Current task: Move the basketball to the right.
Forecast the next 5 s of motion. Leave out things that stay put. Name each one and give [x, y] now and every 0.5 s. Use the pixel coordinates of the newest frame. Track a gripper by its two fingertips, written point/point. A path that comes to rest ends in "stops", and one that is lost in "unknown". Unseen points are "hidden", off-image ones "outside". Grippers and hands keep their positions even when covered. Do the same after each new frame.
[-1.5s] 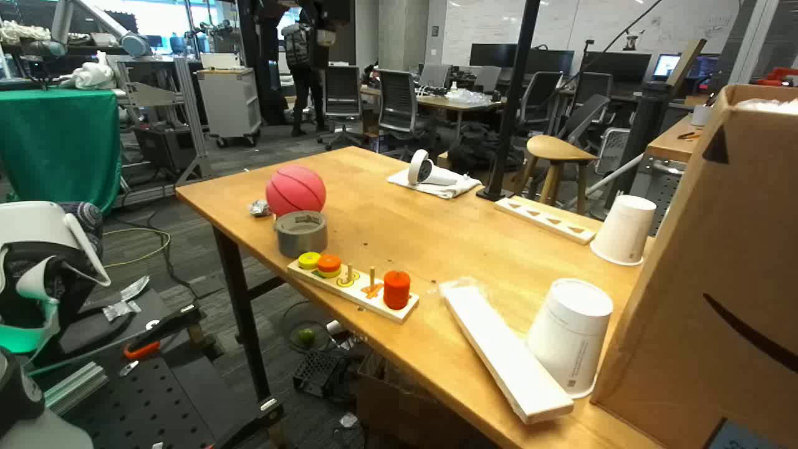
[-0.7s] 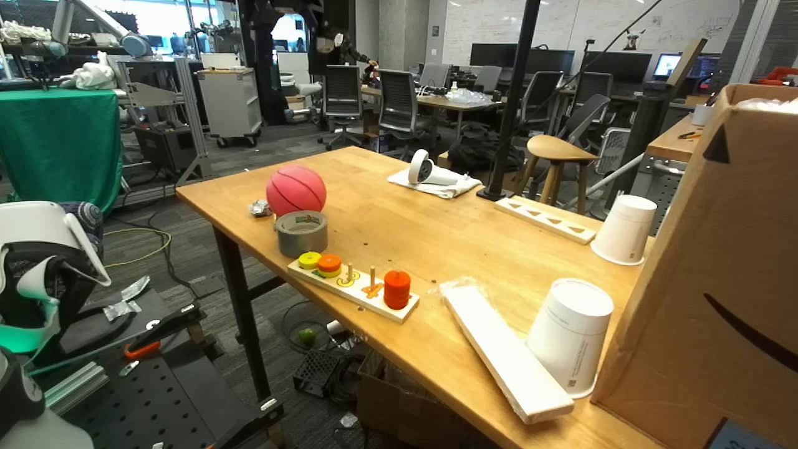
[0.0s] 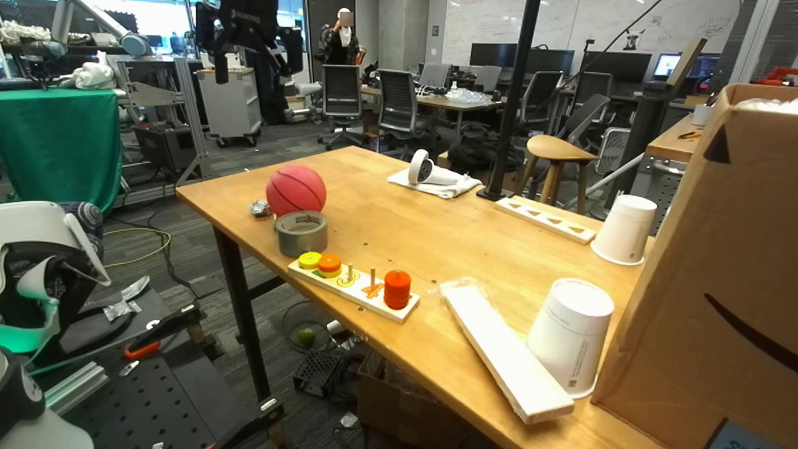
pink basketball: [295, 195] [295, 195] [295, 195] [309, 197] [349, 204] [371, 217] [371, 236] [375, 236] [376, 225] [369, 224] [364, 226]
gripper: [278, 99]/[226, 85] [242, 118]/[193, 103] [239, 152]/[193, 139] [249, 182]/[208, 167] [323, 170]/[281, 164] [357, 109]/[310, 120] [304, 167]/[256, 168] [305, 201]/[255, 197] [302, 204]/[249, 197] [310, 196]/[258, 188] [299, 206]/[250, 194]

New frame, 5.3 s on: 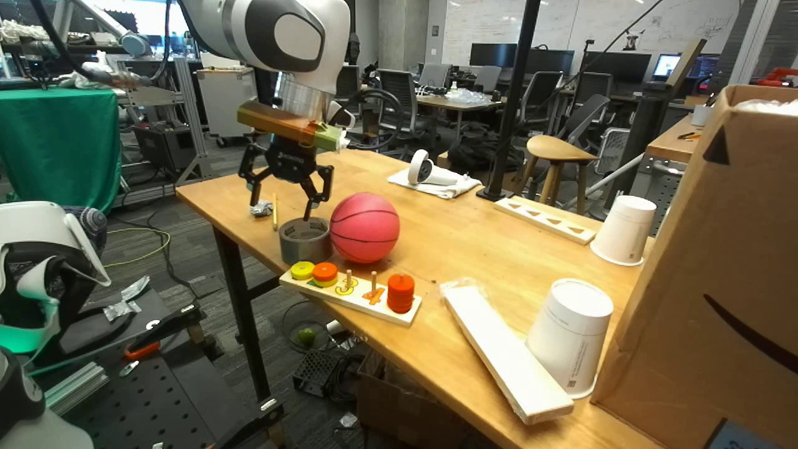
pink basketball: [364, 228] [411, 231] [461, 238] [553, 268] [532, 258] [505, 251] [512, 261] [553, 276] [563, 271] [526, 258] [507, 254]
gripper: [305, 219]/[256, 207] [392, 186]/[342, 183] [385, 144]/[335, 146] [319, 179]/[268, 174] [307, 186]/[255, 180] [300, 194]/[248, 187] [296, 204]/[245, 194] [327, 223]/[278, 211] [391, 233]/[342, 222] [414, 245]/[362, 241] [399, 239]/[349, 239]

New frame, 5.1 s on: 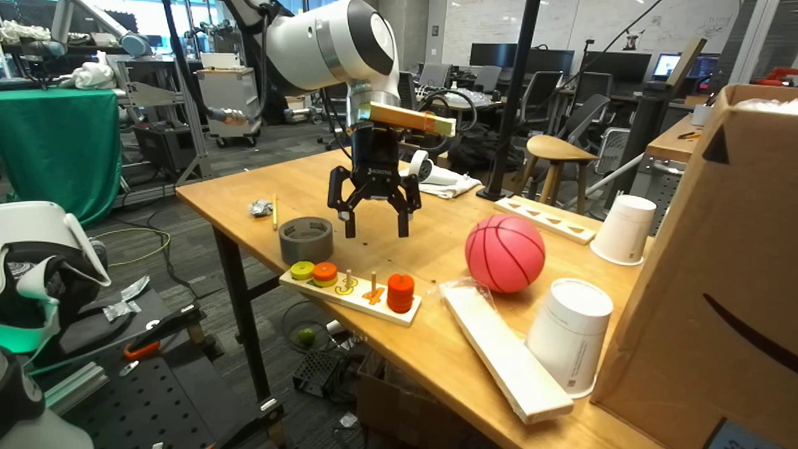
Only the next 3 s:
pink basketball: [505, 253] [523, 259] [541, 266] [559, 274] [577, 289] stops
gripper: [403, 237]/[354, 238] [433, 206]/[398, 216] [471, 226]/[441, 234] [515, 249]/[491, 250] [563, 268]/[545, 259] [554, 268]/[532, 259] [549, 260]/[524, 250]

